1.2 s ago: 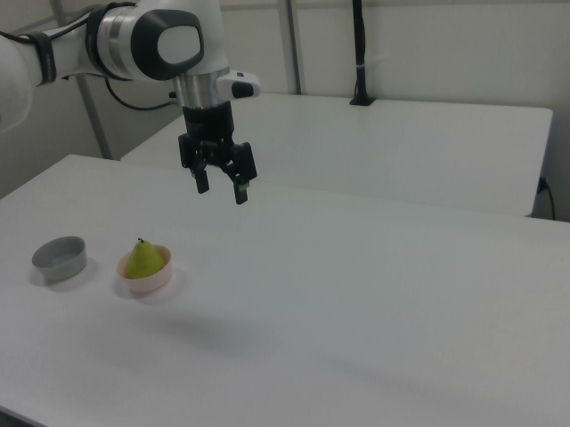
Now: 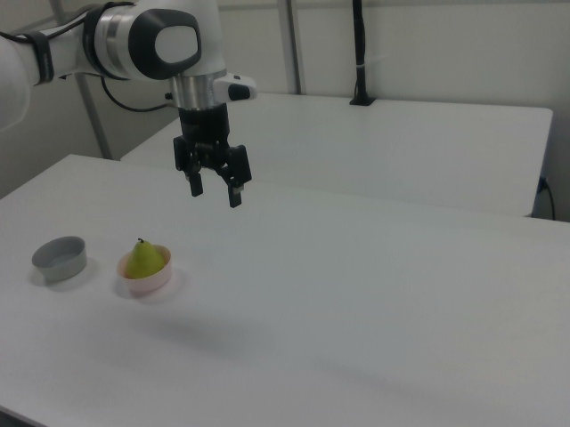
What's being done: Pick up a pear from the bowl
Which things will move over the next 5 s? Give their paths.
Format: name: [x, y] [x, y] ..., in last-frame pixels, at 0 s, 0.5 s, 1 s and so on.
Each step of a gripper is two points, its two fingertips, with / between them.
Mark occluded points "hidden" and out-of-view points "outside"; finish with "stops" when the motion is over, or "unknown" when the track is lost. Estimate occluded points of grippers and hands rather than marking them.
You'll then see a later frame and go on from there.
green pear: [144, 263] [144, 263] [144, 263] [144, 263] [144, 263] [144, 263] [144, 263] [150, 249] [161, 226] [186, 231] [222, 253]
gripper: [236, 206]/[200, 197] [200, 194]/[164, 187] [148, 183]/[109, 176] [158, 223]/[123, 220] [158, 255]/[124, 256] [162, 261]/[130, 261] [156, 263]/[130, 264] [157, 258]/[130, 258] [162, 220]/[135, 220] [211, 228]/[182, 227] [263, 252]/[234, 249]

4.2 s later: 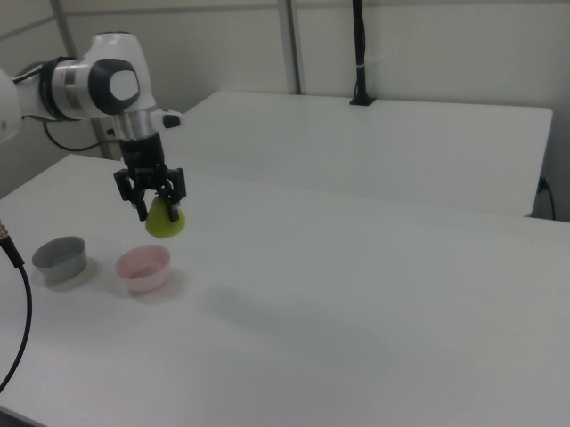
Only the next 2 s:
green pear: [165, 217] [200, 239] [235, 262] [258, 276] [258, 277]
gripper: [174, 221]/[147, 221] [238, 233]/[209, 231] [265, 263]/[236, 261] [274, 279]/[238, 276] [269, 251]/[231, 249]

